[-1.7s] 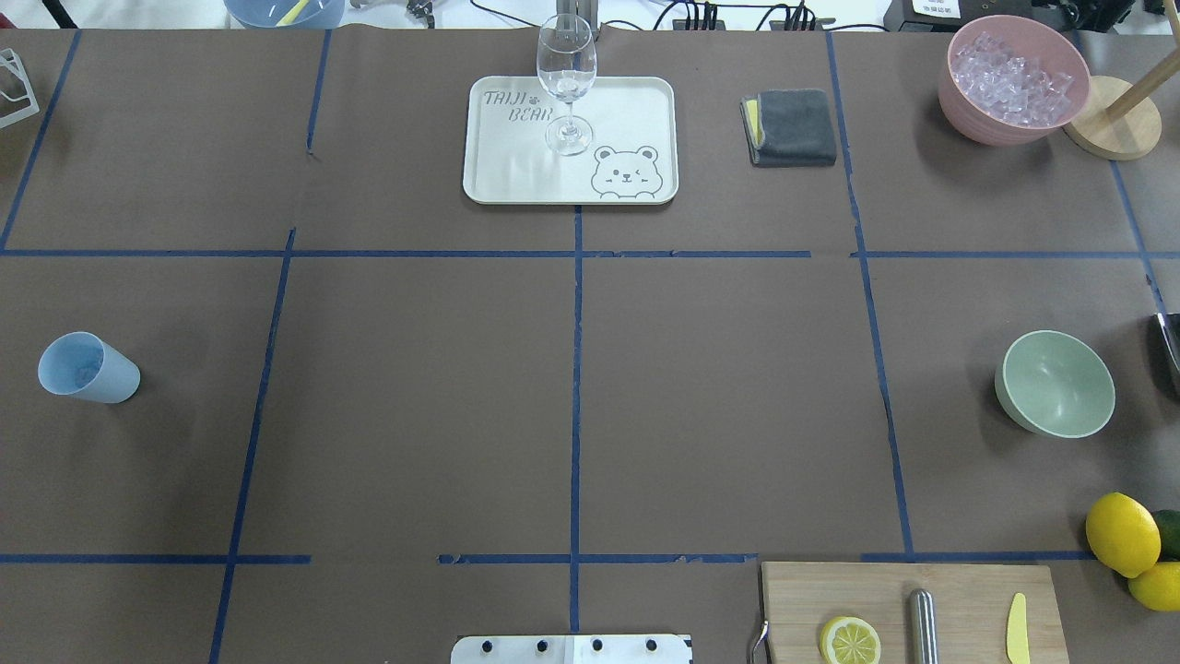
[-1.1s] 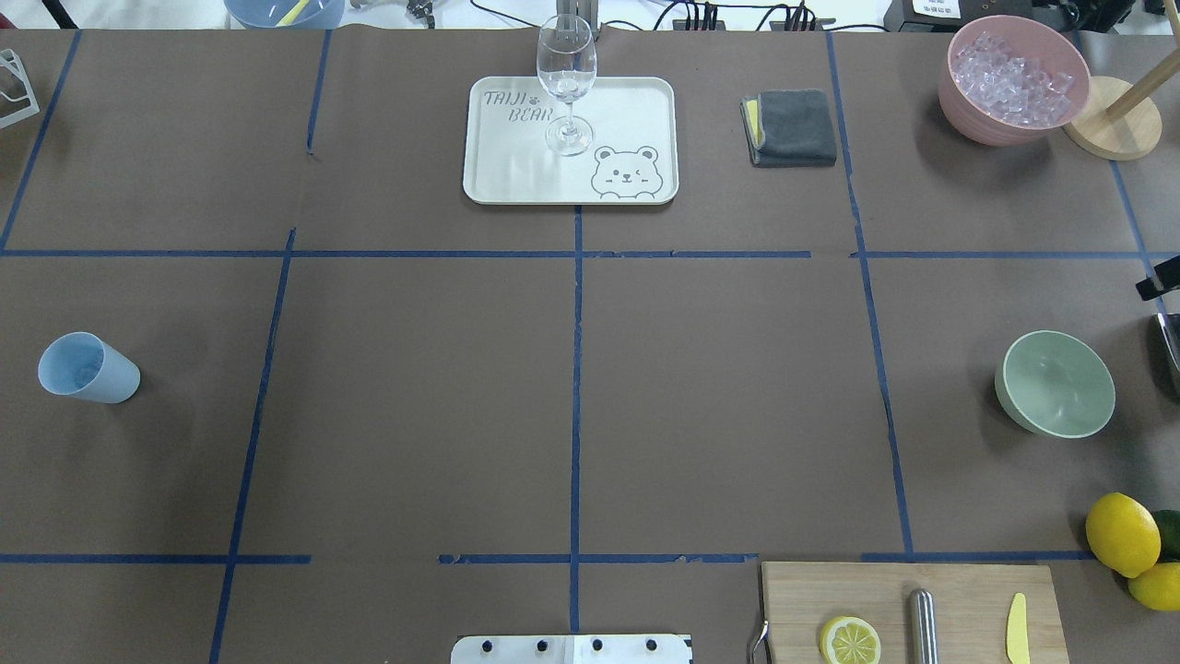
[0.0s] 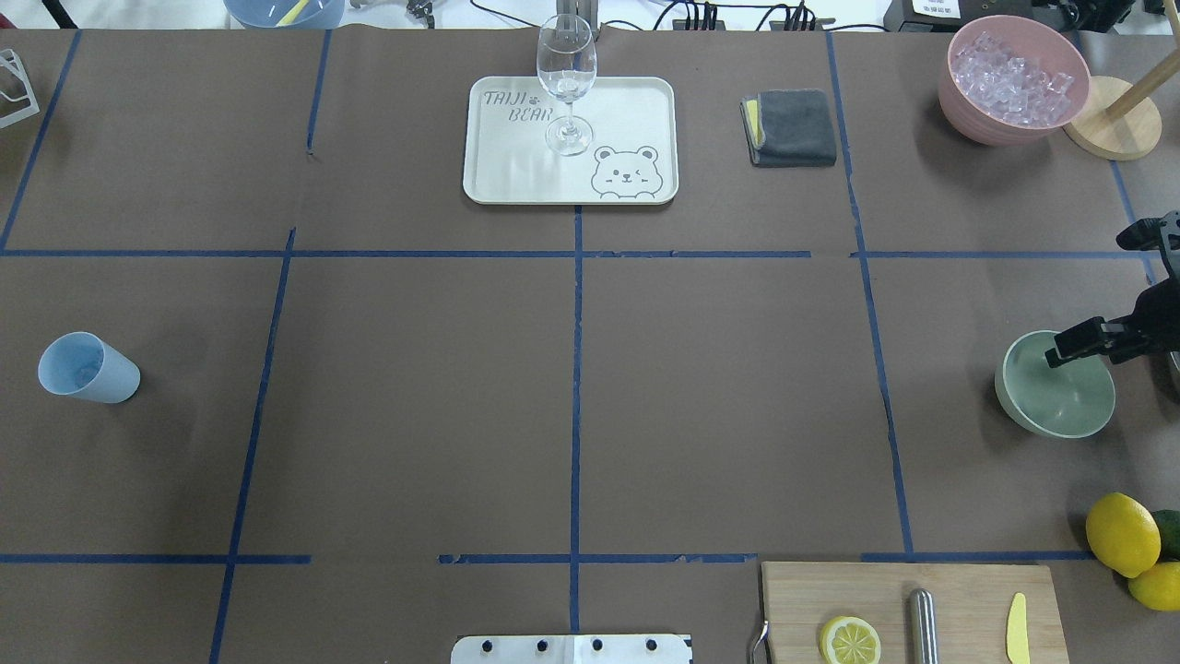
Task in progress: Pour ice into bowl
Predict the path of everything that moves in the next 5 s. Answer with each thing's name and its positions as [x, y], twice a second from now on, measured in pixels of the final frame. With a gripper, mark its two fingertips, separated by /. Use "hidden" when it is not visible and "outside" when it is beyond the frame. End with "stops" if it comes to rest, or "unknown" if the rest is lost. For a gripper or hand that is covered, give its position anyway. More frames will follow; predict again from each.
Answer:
green bowl: [1055, 384] [1037, 377] [1011, 354] [823, 295] [585, 325] [504, 341] [453, 352] [457, 355] stops
robot's left gripper: outside outside outside outside outside outside outside outside outside outside outside/[35, 331]
robot's right gripper: [1049, 376]/[1104, 372] [1065, 379]/[1072, 378] [1023, 345]/[1027, 345] [859, 315]/[862, 317] [617, 360]/[620, 362] [507, 381]/[511, 383] [500, 382]/[503, 384] [499, 370]/[536, 394] [575, 314]/[637, 357] [615, 259]/[676, 304] [630, 235]/[690, 281]

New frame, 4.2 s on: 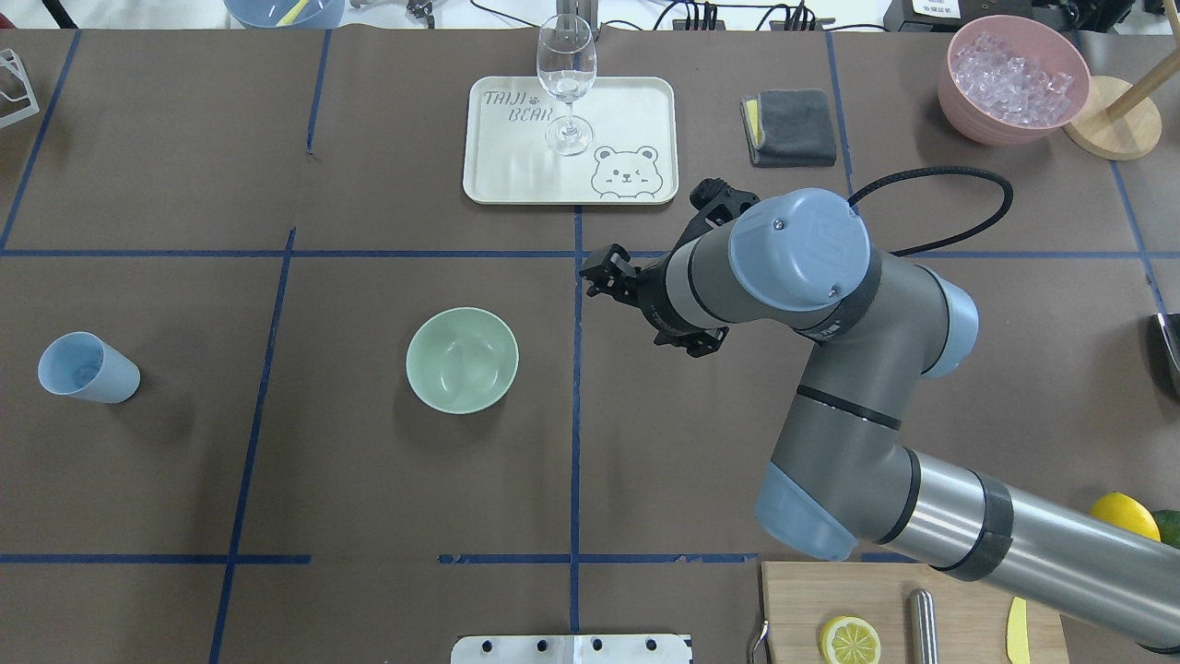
light blue cup: [88, 369] [88, 369] [88, 369] [88, 369] [88, 369] [88, 369] [88, 369] [88, 369] [88, 363] [88, 358] [92, 342]
robot's left gripper: outside outside/[22, 300] outside/[52, 364] [23, 402]/[91, 403] [52, 404]/[121, 405] [61, 398]/[129, 400] [60, 380]/[130, 380] [67, 361]/[139, 360] [72, 353]/[141, 352] [78, 353]/[138, 352] [86, 338]/[138, 341]
robot's right gripper: [595, 290]/[656, 334] [625, 243]/[686, 289] [633, 230]/[694, 276] [637, 225]/[697, 271] stops

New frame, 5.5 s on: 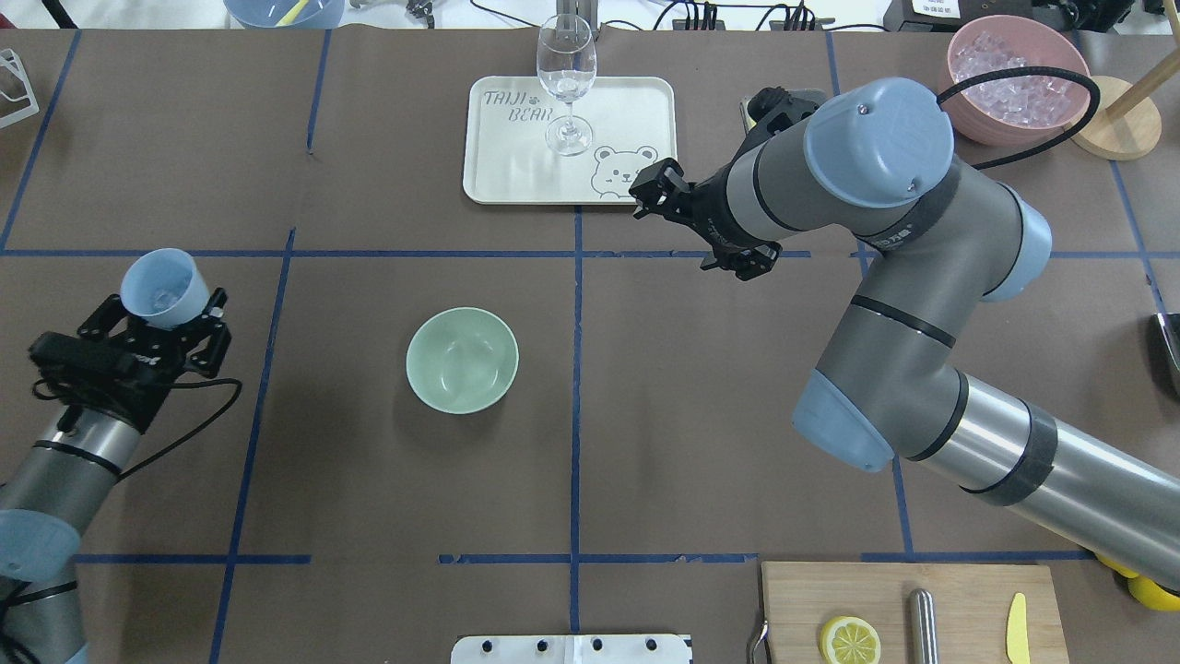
light blue cup: [168, 291] [266, 270] [357, 275] [383, 295] [389, 310] [389, 315] [389, 329] [387, 328] [353, 333] [261, 332] [150, 332]
clear ice cubes: [171, 299] [266, 278] [345, 277] hidden hidden hidden [470, 369] stops
robot's left gripper: [171, 277]/[224, 292] [297, 239]/[347, 269] [341, 252]/[383, 288] [364, 258]/[386, 298] [379, 265]/[379, 303] [394, 282]/[382, 315] [397, 292]/[376, 319] [394, 288]/[374, 315] [344, 288]/[359, 325] [256, 310]/[306, 338] [143, 317]/[198, 327]
robot's right gripper: [642, 213]/[703, 259] [667, 189]/[727, 240] [678, 176]/[738, 229] [686, 172]/[746, 224] [689, 172]/[748, 225] [702, 177]/[761, 229] [740, 187]/[797, 238] [754, 195]/[811, 246] [751, 192]/[808, 244] [748, 184]/[805, 236] [743, 179]/[801, 231]

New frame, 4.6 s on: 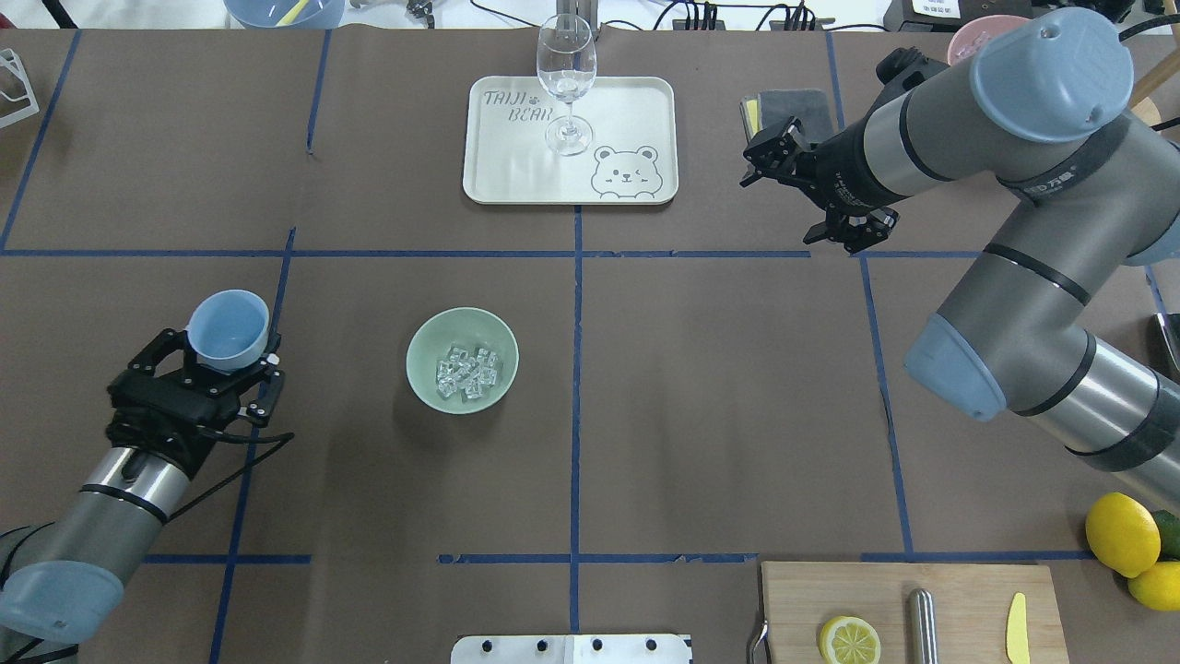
light blue cup: [230, 332] [116, 332] [89, 345] [90, 354] [92, 361] [93, 364] [92, 367] stops
robot's left gripper: [224, 314]/[277, 336] [112, 317]/[169, 325] [84, 333]/[140, 340] [85, 346]/[139, 353] [87, 350]/[140, 356] [93, 358]/[144, 364] [82, 362]/[150, 369] [68, 366]/[137, 374] [50, 390]/[118, 404] outside/[61, 468] outside
robot's right gripper: [747, 183]/[804, 235] [741, 178]/[800, 231] [738, 176]/[796, 228] [737, 177]/[795, 230] [734, 178]/[792, 231] [731, 178]/[790, 230] [724, 187]/[783, 238] [716, 196]/[775, 245] [712, 204]/[771, 252] [709, 207]/[769, 255] [700, 219]/[760, 266]

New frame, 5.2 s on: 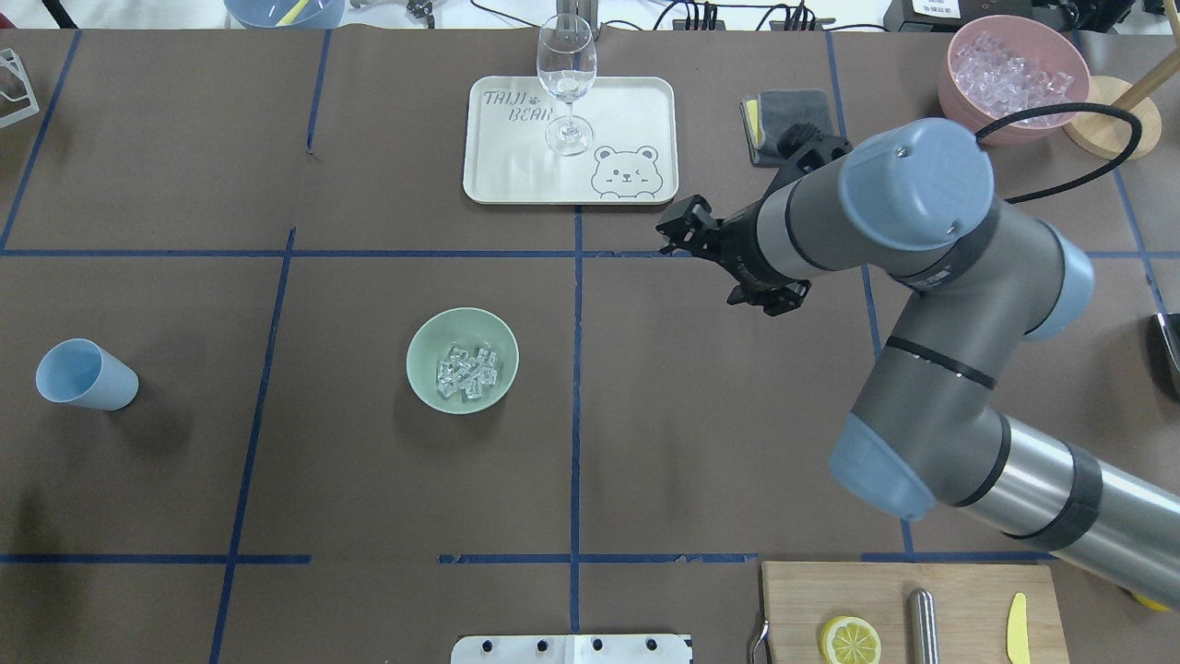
green bowl: [463, 360] [463, 360] [463, 360] [463, 360] [463, 353] [464, 332] [582, 300] [751, 298] [908, 329] [990, 357] [987, 368]
clear ice cubes: [466, 371] [466, 371] [466, 371] [466, 371] [466, 364] [466, 343] [579, 312] [740, 310] [890, 339] [966, 365] [962, 374]
robot's left gripper: outside outside/[3, 384] outside/[8, 261] outside/[16, 246] outside/[15, 246] outside/[14, 247] outside/[14, 252] outside/[26, 245] outside/[36, 234] stops
robot's right gripper: [666, 249]/[728, 295] [570, 316]/[633, 359] [510, 337]/[572, 373] [498, 356]/[552, 386] [512, 369]/[528, 378] [506, 366]/[510, 368] [613, 323]/[616, 325] [826, 312]/[829, 313] [997, 337]/[1000, 338] [1026, 362]/[1029, 362] [1022, 371]/[1026, 371]

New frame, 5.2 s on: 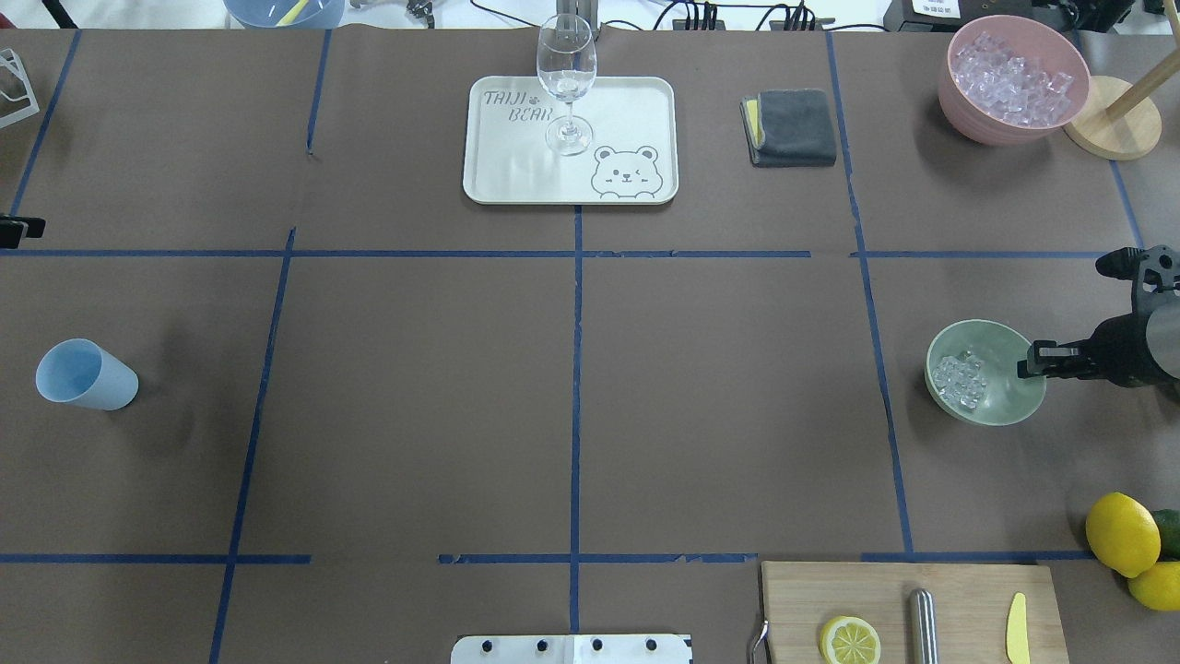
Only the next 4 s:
robot's left gripper: outside/[39, 229] outside/[35, 233] outside outside outside outside outside outside outside
robot's right gripper: [1020, 371]/[1027, 372] [1023, 349]/[1072, 357] [1109, 293]/[1174, 305] outside outside outside outside outside outside

